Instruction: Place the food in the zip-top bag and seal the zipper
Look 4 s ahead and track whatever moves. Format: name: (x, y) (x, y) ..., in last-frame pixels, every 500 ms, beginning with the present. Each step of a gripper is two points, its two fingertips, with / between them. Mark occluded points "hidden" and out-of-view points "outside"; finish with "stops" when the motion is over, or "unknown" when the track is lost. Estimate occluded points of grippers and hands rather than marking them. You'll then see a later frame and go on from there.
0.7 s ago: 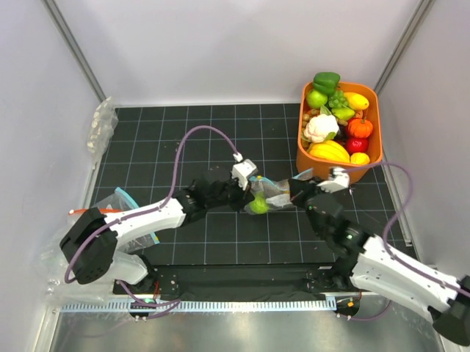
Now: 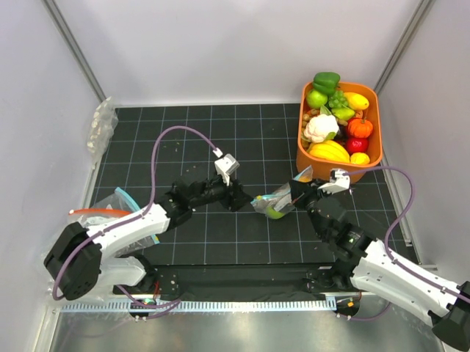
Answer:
clear zip-top bag with food: (282, 197) (275, 198) (270, 199) (256, 256) (244, 306) hidden hidden hidden hidden
robot's left gripper: (244, 187)/(253, 197) (259, 196)/(268, 216) (272, 198)/(272, 198) (255, 222)/(255, 222) (246, 319)/(246, 319) outside (319, 246)/(335, 282) (267, 206)/(290, 227) (194, 186)/(218, 185)
robot's right gripper: (292, 181)/(292, 181) (282, 182)/(282, 182) (274, 182)/(284, 183) (304, 173)/(321, 180) (299, 175)/(319, 181) (305, 173)/(324, 180) (304, 174)/(323, 181) (298, 176)/(321, 182) (293, 176)/(317, 182)

